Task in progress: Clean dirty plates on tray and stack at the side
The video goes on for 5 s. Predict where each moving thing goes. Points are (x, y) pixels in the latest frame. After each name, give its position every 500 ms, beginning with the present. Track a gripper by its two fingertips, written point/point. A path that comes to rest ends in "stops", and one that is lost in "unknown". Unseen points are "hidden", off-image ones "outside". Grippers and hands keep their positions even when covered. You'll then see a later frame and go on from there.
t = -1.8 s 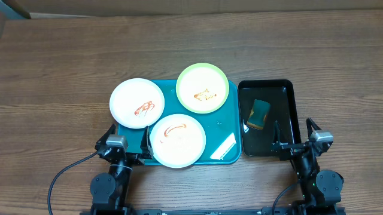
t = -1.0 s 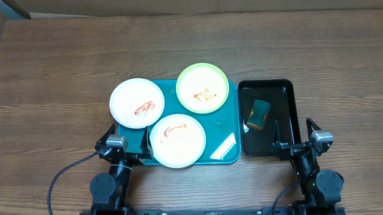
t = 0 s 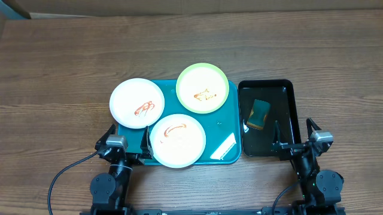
white plate: (178, 141) (178, 141) (178, 141) (178, 141) (178, 141) (179, 140) (185, 138) (186, 142) stops
robot's left gripper: (116, 125)/(146, 127) (117, 126)/(147, 128) (112, 133)/(144, 133) (126, 142)/(155, 139) (136, 149)/(162, 143) (152, 151)/(163, 149) (159, 148)/(160, 148) stops
robot's right gripper: (278, 122)/(309, 120) (275, 123)/(306, 121) (278, 130)/(306, 132) (274, 121)/(305, 126) (266, 118)/(295, 123) (265, 119)/(294, 123) (265, 117)/(294, 121) (273, 116)/(287, 119) (262, 106)/(278, 110) (256, 115)/(267, 118) (260, 118)/(264, 118)

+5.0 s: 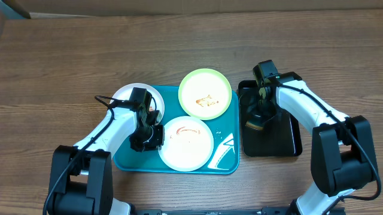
green and yellow sponge: (257, 117) (257, 119) (261, 113) (264, 120) (264, 123) (244, 113) (186, 128) (178, 135) (179, 138) (199, 138) (190, 130)
robot's right gripper: (260, 118)/(264, 118) (262, 120)/(262, 120) (265, 122)/(265, 122) (273, 121)/(273, 121) (270, 124)/(270, 124) (245, 114)/(245, 114) (192, 128)/(192, 128) (181, 135)/(181, 135) (180, 140)/(180, 140) (208, 137)/(208, 137) (193, 130)/(193, 130)

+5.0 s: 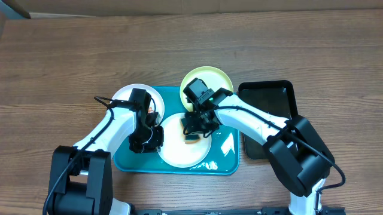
white plate: (184, 140) (186, 144) (189, 144) (189, 143) (188, 145) (187, 145) (187, 145) (187, 145) (181, 137) (172, 127) (164, 117)
green and yellow sponge: (190, 130) (171, 144) (203, 134) (206, 133) (198, 136) (246, 118) (259, 128) stops
robot's left gripper: (158, 152)/(159, 152) (159, 151)/(159, 151) (161, 151)/(161, 151) (161, 151)/(161, 151) (160, 151)/(160, 151) (158, 150)/(163, 149) (160, 147)/(161, 146) (160, 147)/(160, 147) (159, 143)/(159, 143) (137, 125)/(137, 125) (133, 115)/(133, 115)
robot's right gripper: (193, 130)/(193, 130) (176, 146)/(176, 146) (212, 134)/(212, 134) (211, 131)/(211, 131) (203, 136)/(203, 136) (258, 112)/(258, 112) (268, 128)/(268, 128) (263, 129)/(263, 129) stops

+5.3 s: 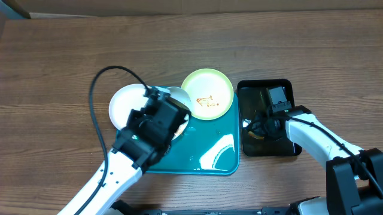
white plate: (168, 114) (173, 112) (163, 110) (129, 109) (83, 110) (71, 121) (78, 123) stops
pinkish white plate: (136, 109) (136, 109) (136, 109) (136, 109) (136, 109) (136, 109) (136, 109) (136, 109) (138, 110) (148, 112) (147, 112)
robot's left gripper: (143, 112)/(143, 112) (153, 110)/(154, 110) (152, 109)/(153, 109) (106, 106)/(106, 106) (47, 126)/(47, 126) (50, 138)/(50, 138) (61, 126)/(70, 115) (95, 91)/(111, 86) (109, 103)/(118, 100) (119, 110)/(120, 110) (126, 121)/(133, 119)

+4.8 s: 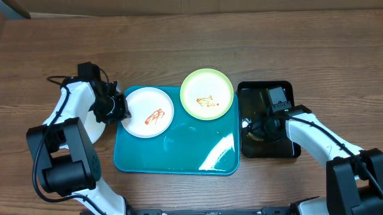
pinkish white plate: (147, 112) (147, 112) (147, 112) (162, 124) (162, 125) (162, 125) (162, 125) (163, 125) (167, 127) (168, 129) (169, 130)
black water tub: (269, 119) (269, 120) (269, 121) (269, 121) (269, 124) (270, 127) (270, 127) (272, 127) (280, 125) (281, 128) (282, 129)
green and yellow sponge: (258, 130) (258, 130) (258, 130) (258, 130) (258, 135) (259, 136) (260, 137) (261, 136) (266, 129) (256, 113) (221, 117)
robot's left gripper: (124, 118)/(130, 116) (136, 126)/(143, 125) (154, 130)/(160, 131) (178, 131)/(185, 133) (152, 119)/(163, 119) (133, 135)/(148, 131) (134, 137)/(148, 134) (135, 134)/(148, 131) (143, 136)/(144, 136) stops
robot's right gripper: (262, 132)/(263, 132) (262, 133)/(263, 133) (262, 133)/(263, 133) (262, 133)/(263, 133) (262, 133)/(262, 133) (262, 129)/(262, 129) (264, 137)/(264, 137) (269, 136)/(269, 136) (274, 135)/(274, 135) (269, 122)/(269, 122) (221, 118)/(221, 118)

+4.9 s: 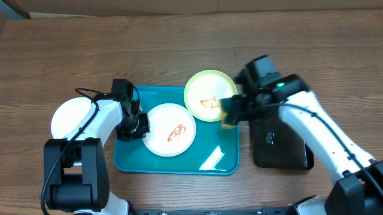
pinkish white plate: (169, 130) (169, 130) (170, 129) (171, 129) (171, 129) (171, 130) (172, 134) (173, 138) (173, 137) (173, 134) (172, 131)
green and yellow sponge: (229, 113) (190, 130) (185, 133) (180, 136) (180, 130) (182, 125) (185, 128) (188, 132) (190, 126) (192, 113) (188, 112)
robot's right gripper: (232, 116)/(232, 116) (194, 132)/(195, 132) (174, 138)/(174, 138) (178, 137)/(178, 137) (193, 121)/(193, 121) (188, 121)/(188, 121) (186, 114)/(186, 114) (195, 129)/(195, 129) (181, 150)/(181, 150) (197, 114)/(197, 114) (194, 112)/(194, 112)

